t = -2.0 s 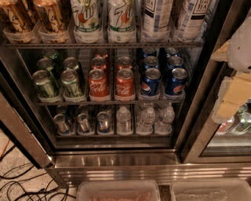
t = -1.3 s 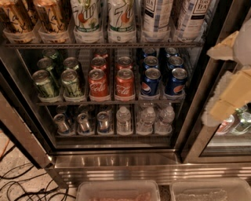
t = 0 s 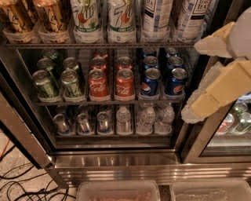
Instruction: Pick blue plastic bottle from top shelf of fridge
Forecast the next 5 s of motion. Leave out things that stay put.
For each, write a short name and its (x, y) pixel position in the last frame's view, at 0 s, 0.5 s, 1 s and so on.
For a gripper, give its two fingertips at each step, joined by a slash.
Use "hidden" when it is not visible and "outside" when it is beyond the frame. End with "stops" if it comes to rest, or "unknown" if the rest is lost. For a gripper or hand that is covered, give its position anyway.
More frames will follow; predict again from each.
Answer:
robot gripper with yellow fingers: (186, 119)/(195, 46) (171, 119)/(186, 53) (156, 124)/(176, 62) (142, 123)/(170, 66) (129, 122)/(164, 71) (122, 122)/(158, 70) (115, 117)/(161, 72) (113, 103)/(169, 68) (115, 93)/(175, 69) (120, 90)/(181, 67) (125, 86)/(187, 66)

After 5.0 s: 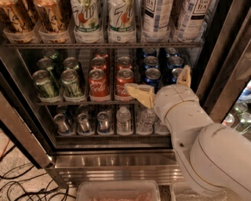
robot gripper with yellow fingers: (125, 86)/(187, 66) (129, 84)/(192, 64) (132, 82)/(195, 63) (133, 79)/(199, 62) (134, 74)/(201, 62) (134, 67)/(202, 61) (135, 65)/(203, 61) (137, 65)/(205, 60) (140, 65)/(207, 60) (145, 58)/(216, 54) (150, 53)/(224, 47)

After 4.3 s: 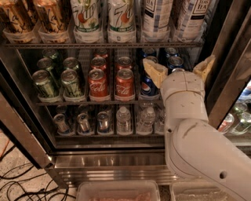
robot gripper with yellow fingers: (144, 60)/(214, 56) (149, 55)/(221, 50) (159, 50)/(237, 36) (163, 48)/(244, 27) (160, 48)/(240, 27) (155, 47)/(232, 34) (155, 46)/(231, 37) (156, 45)/(232, 37) (154, 43)/(229, 37) (158, 42)/(224, 36) (171, 37)/(209, 34)

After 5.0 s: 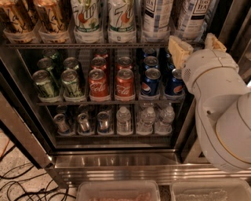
robot gripper with yellow fingers: (171, 37)/(209, 34) (167, 38)/(213, 34) (166, 36)/(210, 32) (166, 32)/(207, 28) (163, 28)/(206, 24) (168, 26)/(209, 23) (175, 19)/(211, 18) (176, 13)/(213, 14) (175, 11)/(211, 12) (176, 11)/(209, 12) (178, 11)/(209, 12)

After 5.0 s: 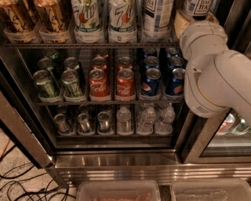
blue-labeled plastic tea bottle: (195, 15) (195, 15) (196, 13) (197, 10) (200, 5) (202, 2) (200, 6) (199, 12) (204, 17) (211, 22) (215, 25)
robot gripper with yellow fingers: (178, 11)/(209, 12) (178, 11)/(209, 12) (178, 10)/(210, 11) (179, 6)/(212, 8) (181, 1)/(216, 1) (182, 0)/(219, 0) (180, 6)/(217, 6) (177, 14)/(214, 16) (178, 25)/(217, 25) (184, 37)/(224, 33) (188, 43)/(228, 38)

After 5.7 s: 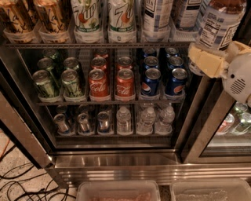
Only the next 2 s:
blue-labeled plastic tea bottle: (218, 29) (201, 36) (182, 47) (165, 60) (152, 69)
robot gripper with yellow fingers: (191, 47)/(229, 42) (177, 55)/(213, 47) (161, 68)/(195, 58) (146, 83)/(178, 69) (135, 93)/(167, 74)

